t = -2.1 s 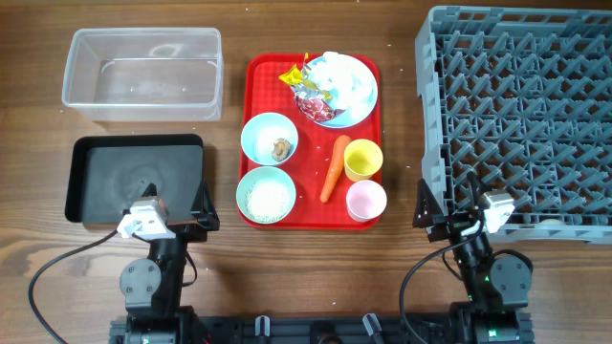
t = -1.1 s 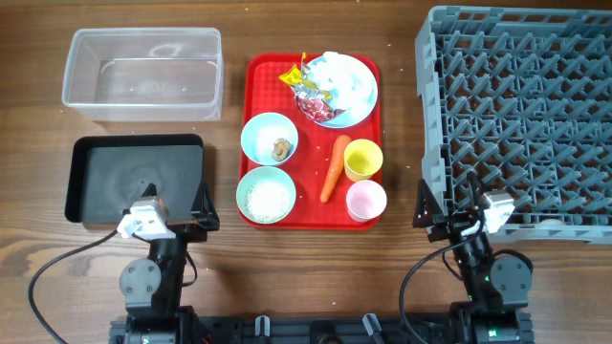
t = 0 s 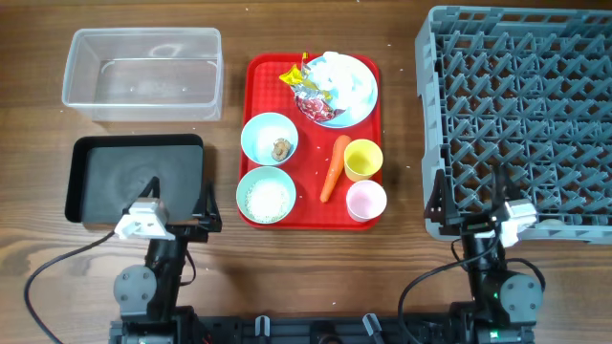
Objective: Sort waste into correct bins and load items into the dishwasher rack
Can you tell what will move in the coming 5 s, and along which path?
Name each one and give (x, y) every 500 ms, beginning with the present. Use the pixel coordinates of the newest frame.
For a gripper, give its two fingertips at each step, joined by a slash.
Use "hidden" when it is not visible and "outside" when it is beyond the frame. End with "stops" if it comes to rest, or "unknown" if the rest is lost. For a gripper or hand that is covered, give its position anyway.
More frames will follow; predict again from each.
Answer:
crumpled white napkin: (342, 80) (342, 80) (342, 80) (345, 75) (323, 43) (231, 54) (181, 78) (179, 86) (178, 91) stops
yellow wrapper: (302, 79) (302, 79) (302, 79) (302, 79) (273, 86) (246, 88) hidden hidden hidden (243, 73) (206, 74)
red wrapper: (317, 108) (317, 108) (317, 108) (324, 112) stops
robot's left gripper: (158, 177)/(207, 178) (146, 107)/(199, 102) (302, 66)/(342, 79) (324, 81)/(358, 95) (321, 60)/(322, 60) (197, 65)/(197, 65) (195, 72)/(240, 63) (236, 88)/(278, 88) (255, 84)/(269, 83) (263, 64)/(271, 63) (256, 47)/(256, 47)
robot's right gripper: (440, 169)/(493, 162) (433, 97)/(490, 83) (417, 96)/(468, 89) (416, 105)/(466, 98) (417, 105)/(465, 99) (417, 105)/(465, 99) (409, 107)/(453, 102) (408, 109)/(452, 104) (408, 109)/(452, 105) (408, 115)/(452, 111) (409, 115)/(453, 110)

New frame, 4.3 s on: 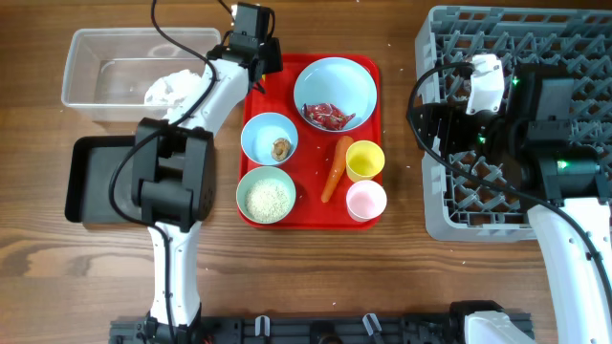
yellow wrapper: (258, 73) (221, 74) (183, 75) (145, 76) (145, 76) (145, 76) (145, 76) (145, 76) hidden (136, 77) (136, 77)
red wrapper: (326, 116) (326, 116) (326, 116) (326, 116) (342, 116) (321, 111) (303, 108) hidden hidden (166, 66) (166, 66)
light blue plate: (335, 94) (335, 94) (335, 94) (335, 94) (366, 99) (344, 96) (326, 93) stops
carrot: (335, 168) (335, 168) (335, 168) (335, 168) (336, 168) (327, 166) (320, 164) stops
robot's left gripper: (252, 57)/(276, 54) (267, 65)/(267, 65) (156, 42)/(164, 39) (265, 64)/(308, 70) (322, 109)/(338, 118) (275, 94)/(296, 100) (296, 81)/(323, 90) (309, 101)/(309, 101) (191, 35)/(193, 35) (228, 93)/(265, 94) (304, 155)/(339, 161)

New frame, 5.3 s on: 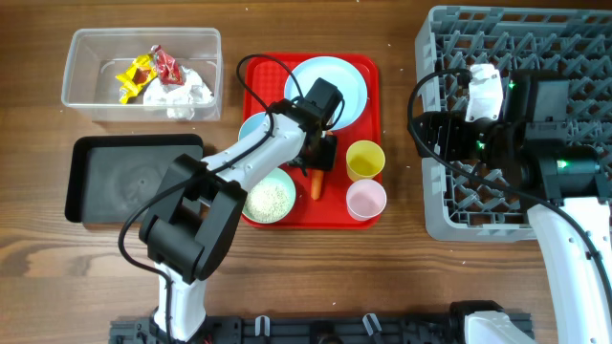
carrot: (320, 164) (319, 157) (273, 140) (139, 189) (121, 197) stops
light blue bowl: (267, 139) (267, 139) (267, 139) (267, 139) (267, 139) (267, 138) (268, 133) (196, 146) (179, 145) (239, 126) (265, 126)
robot's left gripper: (311, 160)/(330, 163) (321, 164)/(326, 165) (289, 132)/(296, 133) (108, 188)/(113, 183) (119, 150)/(144, 127) (288, 132)/(318, 139) (298, 136)/(298, 136) (195, 130)/(196, 129) (131, 135)/(131, 135) (219, 109)/(219, 109) (282, 130)/(288, 131)

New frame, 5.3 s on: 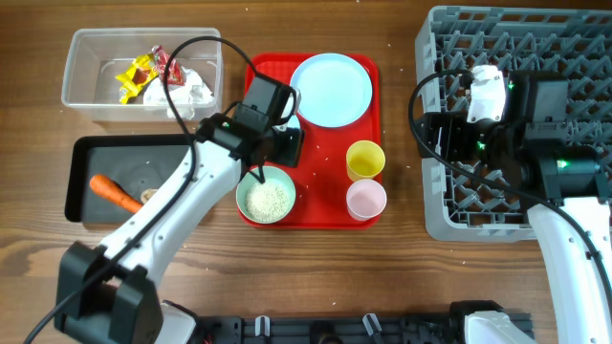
mint green bowl: (266, 195) (266, 195) (248, 184) (197, 161) (163, 147) (154, 133) (159, 132) (208, 130) (273, 187) stops
white rice: (267, 200) (267, 200) (248, 190) (192, 171) (156, 174) (160, 171) stops
robot's left gripper: (274, 139)/(299, 146) (286, 208)/(301, 215) (291, 197)/(291, 197) (191, 141)/(191, 141) (155, 129)/(155, 129) (142, 123)/(142, 123) (140, 124)/(140, 124) (215, 113)/(215, 113) (302, 193)/(302, 193) (296, 169)/(327, 186) (320, 136)/(351, 153)

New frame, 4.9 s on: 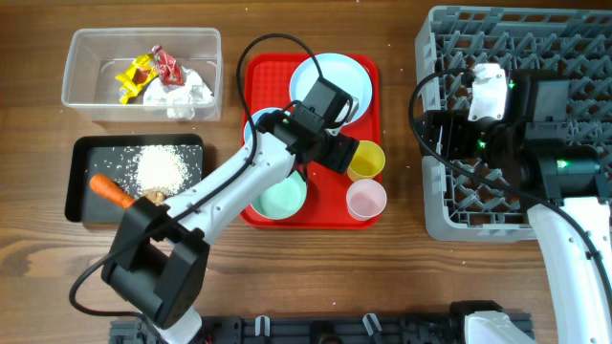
yellow cup: (363, 160) (363, 160) (363, 160) (363, 160) (360, 153) (342, 123) (334, 109) (329, 99) (324, 91) (323, 89) (328, 86)
robot's left gripper: (320, 136)/(351, 153) (337, 132)/(365, 149) (269, 115)/(310, 115) (332, 135)/(364, 147) (349, 151)/(356, 154) (332, 135)/(332, 135) (335, 109)/(335, 109) (316, 92)/(316, 92) (317, 93)/(317, 93) stops
robot's right gripper: (414, 123)/(463, 120) (412, 122)/(460, 121) (382, 129)/(415, 131) (414, 108)/(447, 114) (426, 115)/(461, 123) (428, 117)/(464, 126) (379, 101)/(406, 91) (353, 108)/(366, 91) (322, 112)/(331, 97) (320, 106)/(329, 89) (322, 102)/(330, 87)

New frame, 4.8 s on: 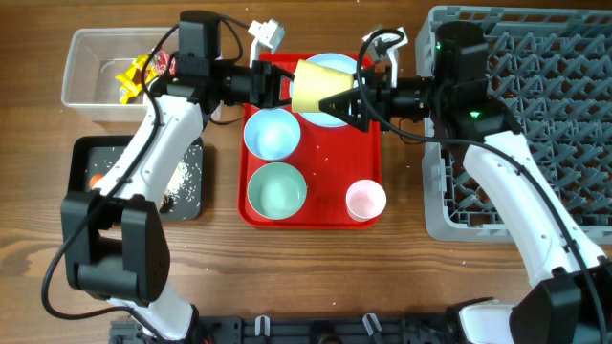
yellow cup: (322, 88) (338, 82) (367, 96) (517, 146) (537, 190) (523, 204) (524, 198) stops
pink cup: (366, 201) (366, 201) (366, 201) (366, 201) (366, 201) (366, 201) (366, 201) (364, 201) (357, 153) (341, 88) (341, 82)
robot's left gripper: (317, 93)/(317, 93) (319, 93)/(319, 92) (301, 82)/(302, 81) (260, 113)/(266, 111) (259, 117)/(264, 116) (259, 117)/(264, 116) (267, 122)/(273, 120) (336, 187)/(353, 201) (343, 143)/(343, 143) (324, 83)/(324, 83) (325, 77)/(325, 77)
robot's right gripper: (321, 104)/(328, 90) (339, 100)/(346, 88) (366, 109)/(381, 108) (510, 152)/(540, 171) (528, 184)/(555, 208) (512, 196)/(537, 218) (545, 149)/(586, 185) (534, 127)/(582, 157) (490, 111)/(532, 128) (355, 87)/(362, 65) (337, 97)/(341, 81)

